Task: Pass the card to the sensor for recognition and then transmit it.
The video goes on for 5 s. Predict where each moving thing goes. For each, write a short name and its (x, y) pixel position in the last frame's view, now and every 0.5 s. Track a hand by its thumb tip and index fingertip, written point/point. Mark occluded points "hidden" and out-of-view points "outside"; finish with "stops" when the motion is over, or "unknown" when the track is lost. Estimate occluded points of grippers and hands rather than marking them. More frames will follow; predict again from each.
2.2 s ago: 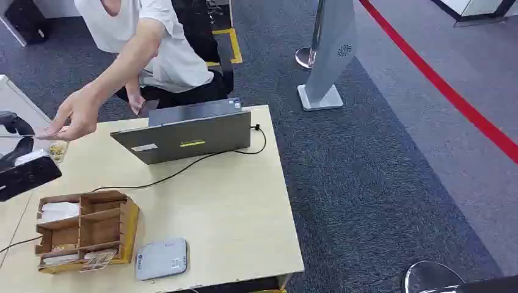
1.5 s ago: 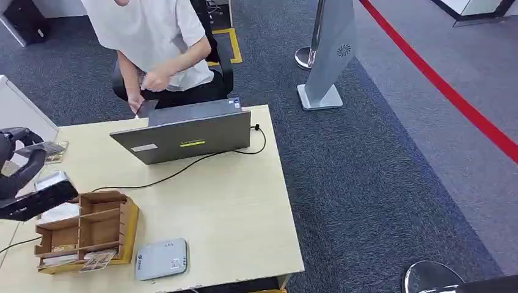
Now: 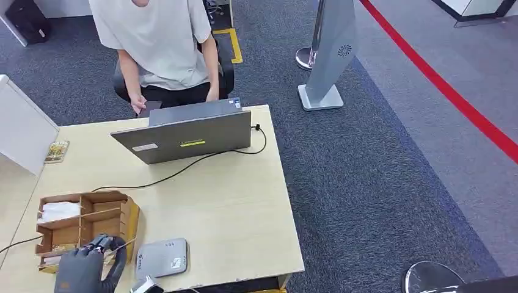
pale blue card: (121, 247) (131, 251) (141, 256) (142, 252) (92, 211) (23, 144) (42, 117) (96, 123) (105, 131) (115, 138) (117, 140)
dark robot hand: (119, 242)/(111, 240) (129, 248)/(122, 245) (140, 253)/(134, 249) (143, 248)/(137, 245) (101, 204)/(93, 202) (32, 141)/(25, 137) (24, 125)/(8, 115) (48, 152)/(10, 133) (80, 212)/(61, 174) (112, 271)/(112, 215) (100, 291)/(107, 236)
human hand on the right: (206, 103)/(210, 108) (207, 102)/(210, 108) (208, 102)/(211, 108) (203, 102)/(207, 107) (164, 95)/(166, 100) (73, 92)/(76, 102) (38, 108)/(43, 120) (100, 117)/(106, 121) (144, 110)/(149, 115) (187, 103)/(192, 108) (205, 101)/(208, 107)

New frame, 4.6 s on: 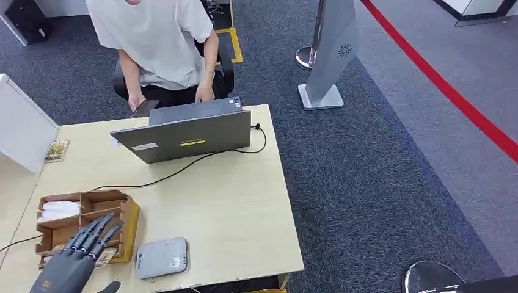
clear printed packet: (99, 258) (99, 258) (99, 258) (99, 258) (99, 258) (98, 260) (98, 261) (86, 240) (57, 188) (43, 150) (53, 134)
dark robot hand: (118, 283)/(122, 223) (96, 292)/(104, 239) (87, 292)/(90, 241) (96, 288)/(89, 236) (103, 283)/(88, 232) (96, 273)/(88, 247) (91, 266)/(89, 259) (77, 246)/(75, 239) (42, 197)/(41, 190) (22, 168)/(21, 161) outside
human hand on the right: (196, 102)/(201, 107) (207, 101)/(210, 107) (207, 101)/(210, 107) (206, 101)/(210, 107) (206, 101)/(210, 107) (206, 101)/(210, 107) (206, 101)/(210, 107) (182, 100)/(186, 110) (121, 97)/(126, 119) (79, 100)/(85, 124) (65, 115)/(71, 124)

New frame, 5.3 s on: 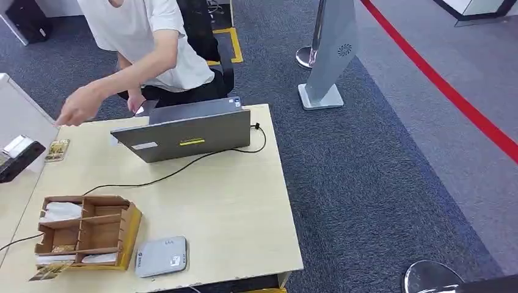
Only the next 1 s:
clear printed packet: (59, 125) (95, 136) (96, 134)
human hand on the right: (57, 123)/(62, 125) (92, 135)/(101, 139) (134, 87)/(139, 93)

